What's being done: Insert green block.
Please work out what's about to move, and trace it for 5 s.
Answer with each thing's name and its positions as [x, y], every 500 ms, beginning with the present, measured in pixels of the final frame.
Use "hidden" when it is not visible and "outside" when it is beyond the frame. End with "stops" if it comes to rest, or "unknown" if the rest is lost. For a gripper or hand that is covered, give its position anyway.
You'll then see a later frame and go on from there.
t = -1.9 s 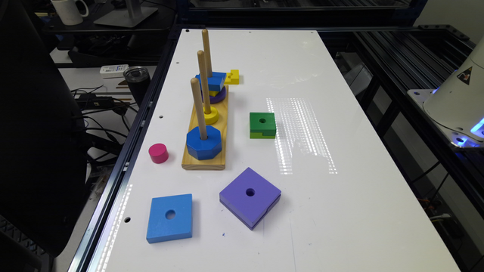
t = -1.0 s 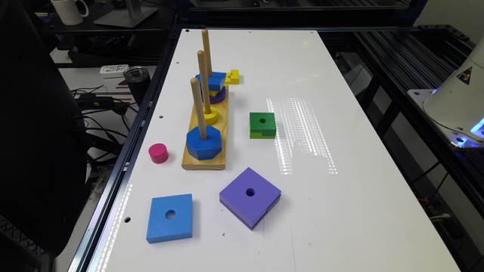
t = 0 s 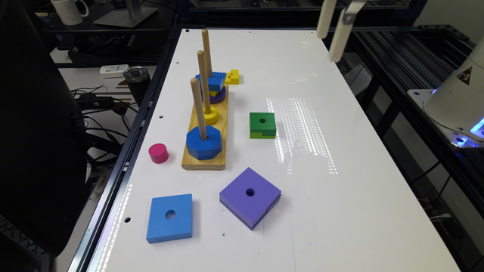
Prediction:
gripper: [321, 43] [286, 75] [269, 89] [268, 91] [268, 91] [268, 103] [266, 114] [257, 127] stops

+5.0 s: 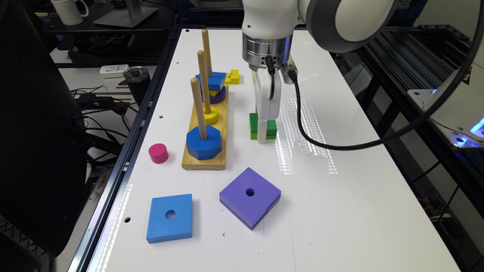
green square block: [263, 126] [263, 126] [263, 124] [263, 114] [264, 96] [269, 69] [274, 43] [275, 26] stops
gripper: [256, 126] [256, 126] [256, 126] [255, 118] [257, 98] [261, 72] [265, 46] [265, 29] stops

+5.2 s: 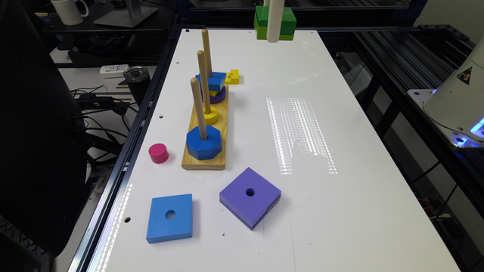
green square block: [275, 23] [270, 28] [260, 37] [238, 50] [218, 62] [209, 68] [202, 72] stops
gripper: [265, 27] [263, 30] [250, 40] [229, 53] [211, 64] [200, 72] stops

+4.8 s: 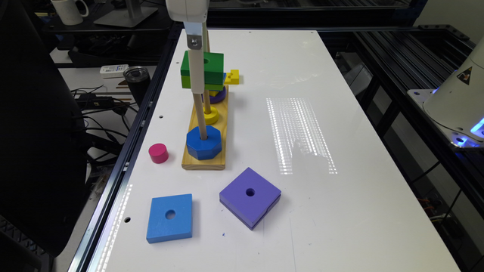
green square block: [203, 71] [203, 71] [203, 73] [203, 71] [201, 70] [199, 71] [197, 72] [194, 73] [192, 75] [193, 79] [193, 81]
gripper: [197, 73] [197, 73] [198, 75] [198, 73] [197, 73] [195, 73] [190, 74] [188, 75] [188, 75] [188, 80] [188, 84]

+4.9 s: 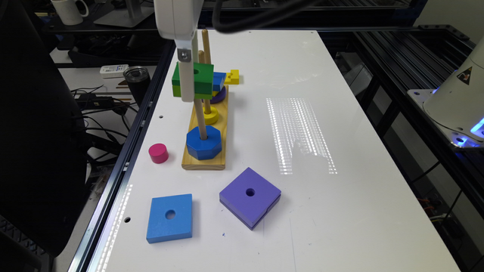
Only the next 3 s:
green square block: [193, 81] [193, 83] [194, 92] [199, 112] [203, 132] stops

